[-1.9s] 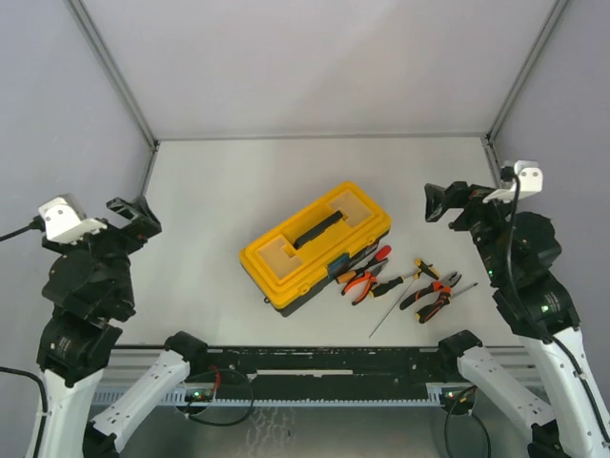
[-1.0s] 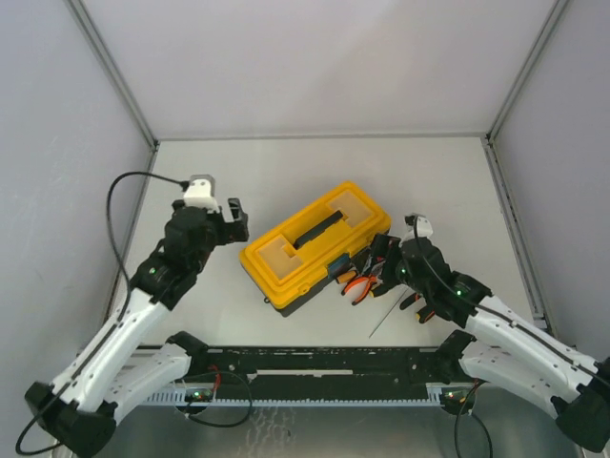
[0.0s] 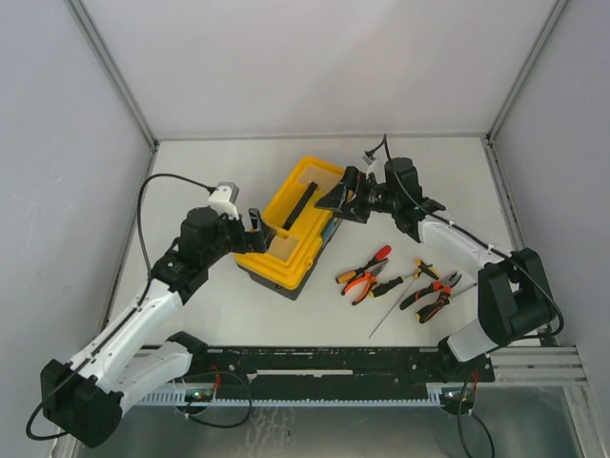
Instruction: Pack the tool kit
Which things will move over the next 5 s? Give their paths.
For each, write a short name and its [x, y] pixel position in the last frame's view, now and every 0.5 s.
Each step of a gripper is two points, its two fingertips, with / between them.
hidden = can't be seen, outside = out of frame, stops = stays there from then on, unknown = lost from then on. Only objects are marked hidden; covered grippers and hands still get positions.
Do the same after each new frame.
yellow and black toolbox: [294, 227] [295, 227] [295, 227] [295, 226] [295, 226] [284, 226] [282, 226] stops
robot's left gripper: [245, 228]/[274, 230] [262, 205]/[292, 218] [282, 206]/[305, 219] [289, 210]/[295, 212] [287, 209]/[293, 211] [274, 210]/[281, 211] [274, 212]/[280, 213] stops
robot's right gripper: [317, 204]/[333, 213] [340, 205]/[359, 214] [351, 220]/[369, 231] [348, 216]/[364, 228] [330, 222]/[340, 235] [320, 214]/[324, 227] [318, 215]/[321, 229] [317, 217]/[320, 232] [314, 217]/[316, 231] [310, 218]/[312, 229] [310, 221]/[312, 231]

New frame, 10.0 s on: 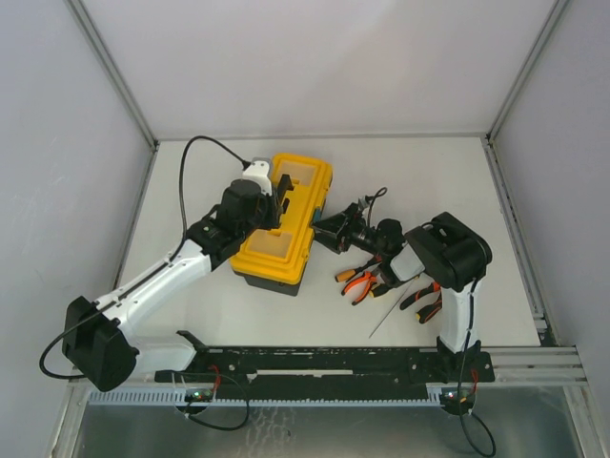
yellow and black toolbox: [282, 223] [283, 223] [284, 222] [285, 221] [287, 220] [290, 220] [295, 223] [296, 225] [296, 227] [293, 225] [287, 221]
robot's left gripper: [276, 210]/[283, 210] [278, 209]/[284, 210] [280, 208]/[286, 209] [280, 208]/[286, 209] [281, 206]/[287, 207] [282, 205]/[288, 206] [286, 207]/[292, 209] [288, 208]/[295, 210] [291, 212]/[297, 215] [286, 211]/[292, 212] [277, 204]/[283, 205]
robot's right gripper: [310, 225]/[312, 235] [311, 224]/[312, 232] [313, 221]/[313, 231] [313, 222]/[313, 230] [315, 221]/[316, 229] [316, 219]/[320, 227] [321, 219]/[326, 228] [324, 220]/[332, 228] [333, 218]/[337, 220] [325, 217]/[328, 231] [313, 211]/[314, 224]

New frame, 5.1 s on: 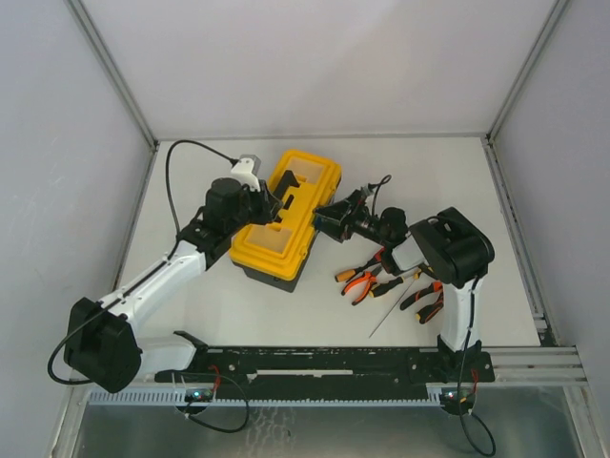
yellow and black toolbox: [285, 219] [282, 218] [280, 217] [278, 215] [278, 215] [280, 216] [281, 216] [275, 217] [273, 218] stops
robot's left gripper: [277, 204]/[282, 205] [274, 202]/[280, 202] [273, 201]/[278, 202] [271, 200]/[276, 201] [270, 200]/[275, 201] [270, 199]/[276, 200] [273, 201]/[279, 202] [270, 203]/[276, 204] [269, 207]/[283, 209] [261, 209]/[290, 214] [220, 207]/[250, 203]
robot's right gripper: [313, 211]/[314, 224] [310, 210]/[310, 222] [307, 213]/[307, 223] [304, 212]/[304, 221] [303, 212]/[304, 220] [303, 209]/[309, 217] [304, 210]/[312, 218] [302, 212]/[305, 221] [301, 212]/[301, 221] stops

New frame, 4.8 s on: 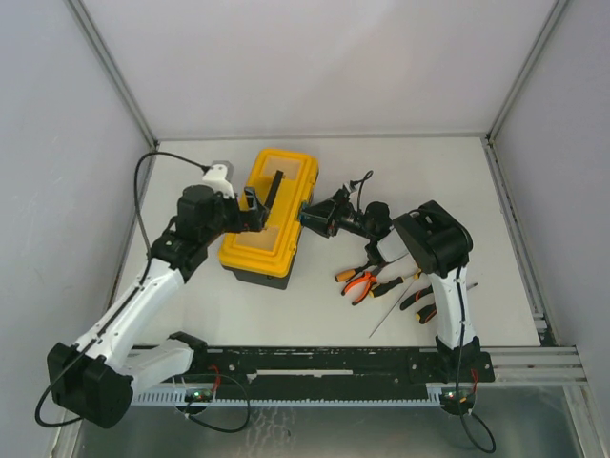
yellow and black toolbox: [270, 218] [270, 218] [270, 217] [271, 215] [274, 214] [279, 216] [282, 218] stops
robot's left gripper: [236, 209]/[267, 210] [225, 210]/[252, 206] [242, 200]/[252, 199] [245, 194]/[246, 194] [255, 195]/[256, 195] [255, 202]/[256, 202] stops

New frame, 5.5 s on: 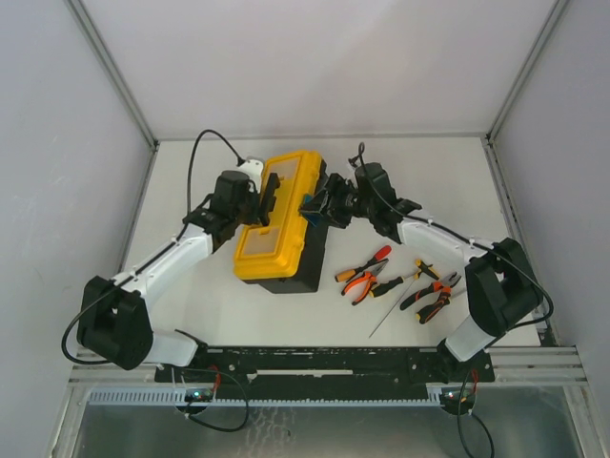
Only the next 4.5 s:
robot's right gripper: [300, 212]/[311, 219] [308, 205]/[308, 205] [315, 195]/[318, 205] [309, 203]/[309, 211] [305, 204]/[305, 206] [303, 203]/[303, 205] [303, 204]/[303, 206] [305, 205]/[306, 207] [307, 207]/[308, 209] [311, 209]/[312, 211]

